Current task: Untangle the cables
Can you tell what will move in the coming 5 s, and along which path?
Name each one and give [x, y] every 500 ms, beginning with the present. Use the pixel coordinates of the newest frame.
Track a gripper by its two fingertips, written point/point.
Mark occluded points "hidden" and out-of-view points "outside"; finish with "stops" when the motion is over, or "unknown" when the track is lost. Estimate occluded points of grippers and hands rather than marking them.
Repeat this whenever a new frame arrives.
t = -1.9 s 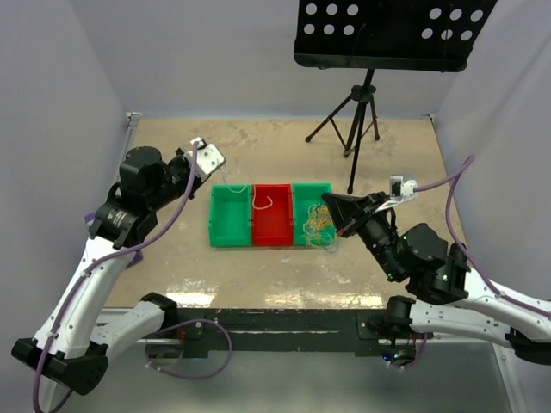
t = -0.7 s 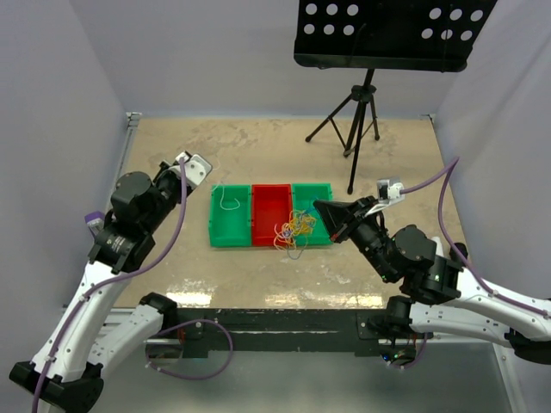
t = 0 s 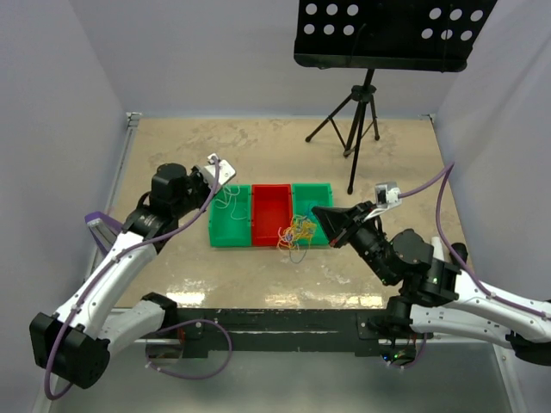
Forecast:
white cable: [294, 235] [291, 237] [289, 240] [270, 253] [259, 271] [264, 285] [269, 286] [271, 286] [270, 279] [266, 265] [263, 253]
yellow cable: [297, 232] [292, 235] [289, 239] [269, 251] [261, 269] [269, 283] [272, 284] [274, 284] [274, 277] [273, 262] [279, 246]
blue cable: [300, 235] [295, 240] [293, 245] [273, 256] [266, 273] [276, 285] [279, 286] [283, 285] [284, 277] [285, 259] [291, 246]
robot's left gripper: [216, 183]/[216, 183] [225, 199]/[225, 199] [226, 199]/[237, 211] [218, 181]/[239, 207] [222, 211]/[233, 240] [247, 243]/[244, 274] [253, 252]/[246, 280] [255, 268]/[250, 281] [247, 271]/[247, 271] [223, 267]/[223, 267] [196, 266]/[196, 266]
robot's right gripper: [313, 207]/[313, 207] [308, 210]/[308, 210] [302, 216]/[302, 216] [270, 231]/[270, 231] [279, 261]/[279, 261] [301, 275]/[301, 275] [304, 275]/[304, 275] [306, 273]/[306, 273] [307, 265]/[307, 265] [313, 246]/[313, 246] [331, 227]/[331, 227]

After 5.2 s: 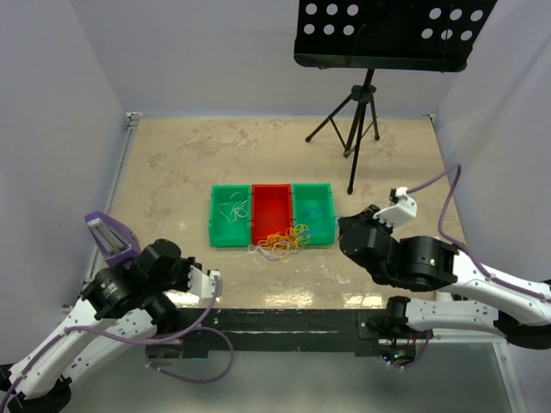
white cable: [265, 247] [258, 238] [254, 231] [241, 226] [253, 248] [256, 264] [272, 266] [286, 267] [288, 268] [285, 268] [262, 260]
yellow cable: [285, 239] [298, 229] [311, 219] [314, 216] [297, 233] [289, 262] [295, 265] [303, 267] [306, 267] [296, 268] [274, 261]
blue cable: [299, 237] [325, 219] [361, 202] [368, 198] [313, 222] [297, 259] [301, 266] [308, 269] [310, 269] [304, 269] [285, 259]
robot's left gripper: [189, 263]/[189, 263] [168, 255]/[168, 255] [143, 246]/[143, 246] [118, 239]/[118, 239] [168, 249]/[168, 249] [203, 256]/[195, 276] [263, 242]/[257, 262] [288, 254]/[284, 263] [290, 265]/[289, 266] [282, 261]/[282, 261] [242, 255]/[242, 255]
robot's right gripper: [343, 218]/[343, 218] [376, 197]/[376, 197] [424, 175]/[424, 175] [446, 171]/[446, 171] [345, 191]/[345, 191] [309, 245]/[309, 245] [320, 260]/[320, 260] [324, 259]/[324, 259] [326, 259]/[326, 259] [325, 258]/[325, 258] [328, 240]/[328, 240]

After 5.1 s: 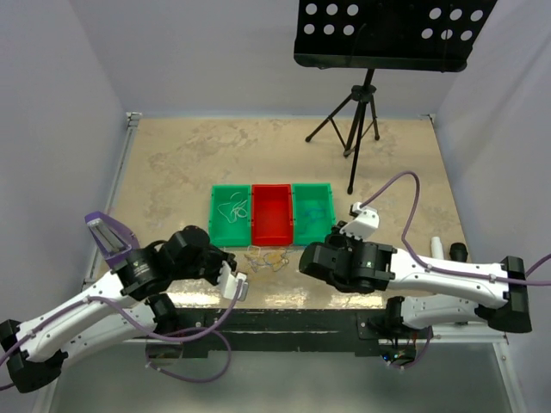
white cable: [257, 258] [245, 244] [279, 244] [304, 249] [297, 254] [298, 266] [300, 262] [288, 261] stops
yellow cable: [270, 260] [285, 229] [332, 221] [374, 217] [369, 219] [358, 226] [347, 224] [354, 231] [356, 230] [354, 234] [350, 235]
blue cable: [282, 257] [303, 226] [349, 215] [387, 208] [382, 205] [370, 203] [359, 205] [363, 207] [366, 207] stops
robot's left gripper: [234, 257]/[234, 257] [189, 271]/[189, 271] [182, 272]/[182, 272] [178, 272]/[178, 272] [209, 257]/[209, 257] [227, 259]/[212, 283] [286, 228]/[285, 262] [321, 238]/[324, 266] [327, 247]/[329, 270] [335, 253]/[336, 262] [324, 260]/[324, 260]
robot's right gripper: [330, 235]/[330, 235] [385, 178]/[385, 178] [425, 158]/[425, 159] [441, 157]/[441, 157] [439, 164]/[439, 164] [394, 163]/[394, 163] [383, 168]/[383, 168] [383, 170]/[383, 170] [387, 171]/[388, 171] [391, 171]/[391, 171] [402, 167]/[402, 167]

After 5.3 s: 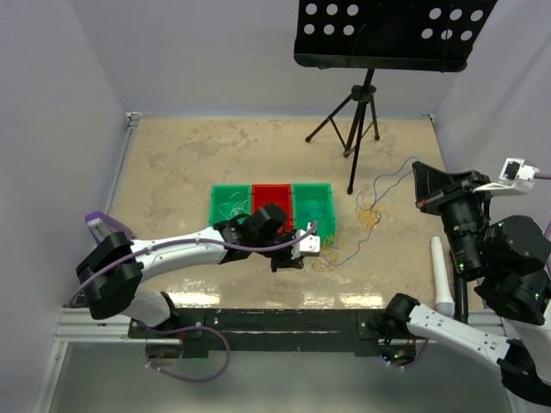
white cable: [288, 262] [276, 259] [269, 243] [266, 204] [240, 168] [245, 190] [241, 198] [238, 206] [236, 209] stops
yellow cable: [348, 236] [377, 220] [382, 215] [344, 223] [383, 212] [356, 214] [364, 218] [372, 222] [371, 223] [367, 223] [364, 222]
blue cable: [372, 208] [392, 194] [396, 190] [370, 199] [387, 190] [369, 196] [375, 199] [381, 201] [380, 202] [376, 202] [375, 203]
robot's left gripper: [303, 267]/[303, 267] [257, 283]/[257, 283] [237, 283]/[237, 283] [244, 183]/[244, 183] [221, 159]/[221, 159] [227, 181]/[227, 181] [222, 176]/[222, 176] [227, 193]/[227, 193] [233, 195]/[233, 195] [217, 204]/[217, 204] [209, 205]/[209, 205]
robot's right gripper: [414, 160]/[414, 160] [420, 155]/[420, 155] [425, 153]/[425, 153] [402, 158]/[402, 158] [396, 159]/[396, 159] [399, 162]/[399, 162] [398, 164]/[398, 164] [401, 166]/[401, 166] [398, 169]/[398, 169] stops

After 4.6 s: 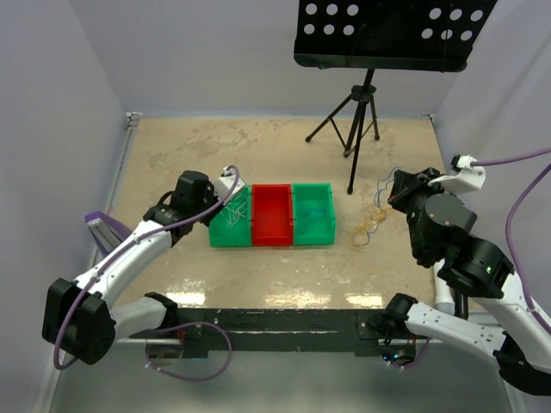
yellow cable: [369, 224] [363, 222] [371, 224] [365, 225] [362, 228] [364, 229] [364, 229] [345, 225] [295, 239] [267, 267] [283, 262]
blue cable: [379, 202] [374, 203] [378, 204] [374, 205] [373, 208] [374, 208] [372, 209] [345, 208] [291, 231] [268, 247] [277, 243]
robot's left gripper: [214, 206]/[214, 206] [208, 206]/[208, 206] [223, 216]/[223, 216] [239, 206]/[239, 206] [250, 195]/[250, 195] [231, 204]/[231, 204] [225, 207]/[234, 212] [218, 187]/[240, 207] [231, 193]/[242, 228] [247, 242]/[247, 242] [245, 242]/[243, 260]
robot's right gripper: [398, 170]/[398, 170] [397, 170]/[397, 170] [397, 170]/[398, 170] [397, 173]/[397, 173] [395, 175]/[395, 175] [396, 176]/[396, 176] [391, 176]/[391, 176] [359, 177]/[359, 177] [297, 188]/[297, 188] [263, 222]/[263, 222] [281, 214]/[281, 214]

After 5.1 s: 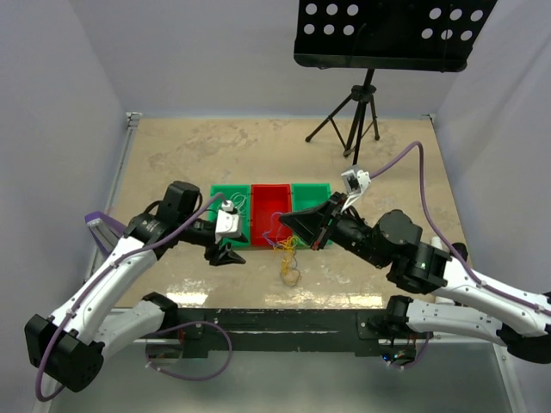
yellow cable: [288, 259] [266, 261] [267, 250] [265, 238] [282, 236] [299, 239] [303, 256] [292, 257] [292, 258] [292, 257] [292, 251]
blue cable: [281, 241] [269, 243] [275, 242] [313, 218] [333, 218] [337, 221] [310, 241] [290, 245] [288, 244] [289, 242] [294, 237]
robot's left gripper: [248, 242]/[246, 261] [260, 264]/[259, 271] [257, 264]/[257, 264] [222, 260]/[222, 260] [187, 267]/[187, 267] [194, 254]/[185, 273] [229, 209]/[227, 246] [270, 220]/[266, 250] [280, 256]/[280, 258] [285, 247]/[280, 264] [285, 254]/[285, 254]
robot's right gripper: [280, 216]/[280, 216] [273, 213]/[273, 213] [287, 206]/[287, 206] [357, 194]/[357, 194] [403, 186]/[403, 186] [377, 187]/[377, 187] [321, 204]/[322, 204] [300, 203]/[300, 203] [293, 203]/[293, 203] [295, 200]/[295, 200] [298, 201]/[298, 201]

